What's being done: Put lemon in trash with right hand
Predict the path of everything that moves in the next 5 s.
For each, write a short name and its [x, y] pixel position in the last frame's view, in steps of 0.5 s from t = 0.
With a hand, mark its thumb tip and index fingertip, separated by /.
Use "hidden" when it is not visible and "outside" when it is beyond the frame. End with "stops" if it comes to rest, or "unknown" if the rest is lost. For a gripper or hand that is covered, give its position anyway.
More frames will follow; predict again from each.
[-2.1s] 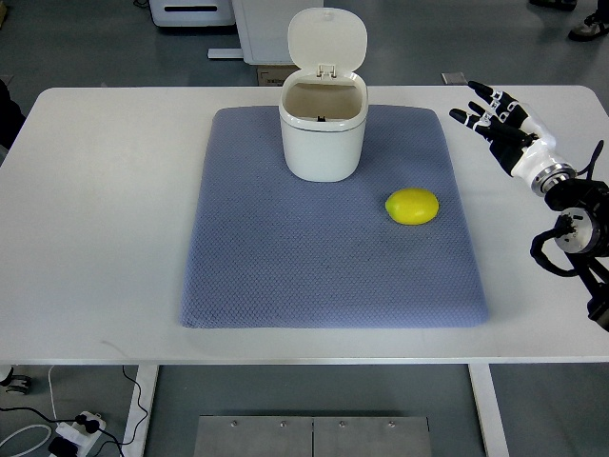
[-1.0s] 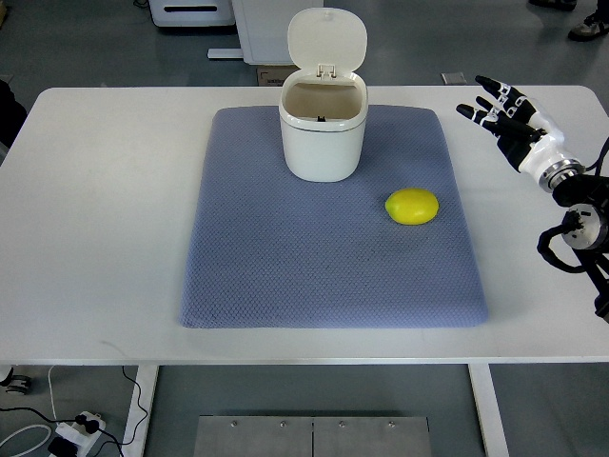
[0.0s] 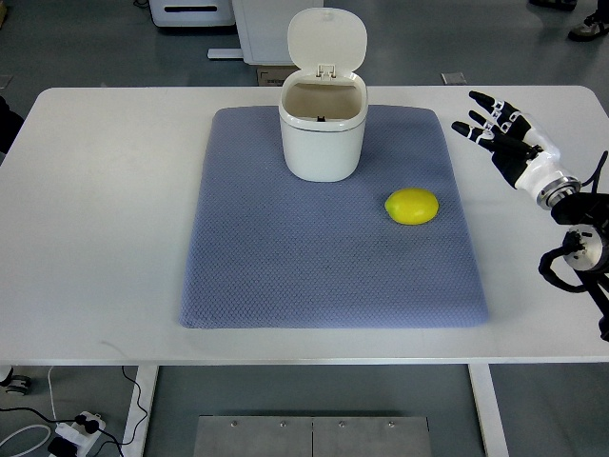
yellow lemon: [412, 207] [412, 207] [412, 207] [412, 207] [412, 207] [412, 207] [412, 207] [412, 207] [414, 205] [414, 203] [416, 192]
black and white robot hand: [453, 125]/[470, 93] [457, 157]/[474, 123] [464, 151]/[480, 116] [461, 158]/[474, 128] [438, 176]/[450, 138] [416, 194]/[428, 150] [410, 206]/[422, 162] [410, 221]/[421, 178] [408, 225]/[421, 184] [411, 222]/[421, 183] [412, 209]/[421, 173]

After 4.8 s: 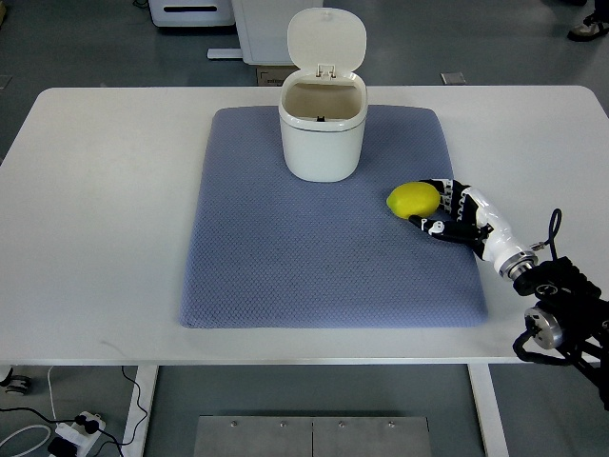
yellow lemon: [414, 201] [419, 181] [433, 140] [442, 81] [406, 58] [356, 53] [343, 67] [343, 75] [339, 75] hidden hidden
black and white robot hand: [410, 218]/[419, 182] [415, 198]/[423, 162] [429, 158]/[439, 121] [437, 99]/[452, 60] [403, 78]/[417, 35] [354, 73]/[367, 29] [340, 86]/[352, 44] [340, 93]/[351, 51] [337, 94]/[347, 52] [334, 89]/[342, 46] [365, 80]/[376, 34]

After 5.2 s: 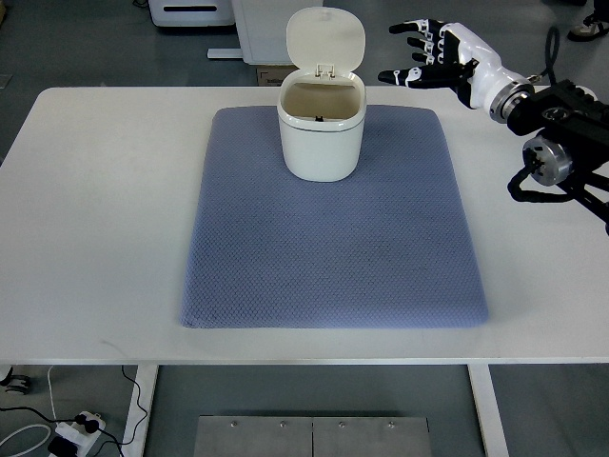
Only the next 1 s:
black and white robot hand: [379, 76]/[390, 30] [416, 94]/[432, 58] [453, 111]/[474, 87]

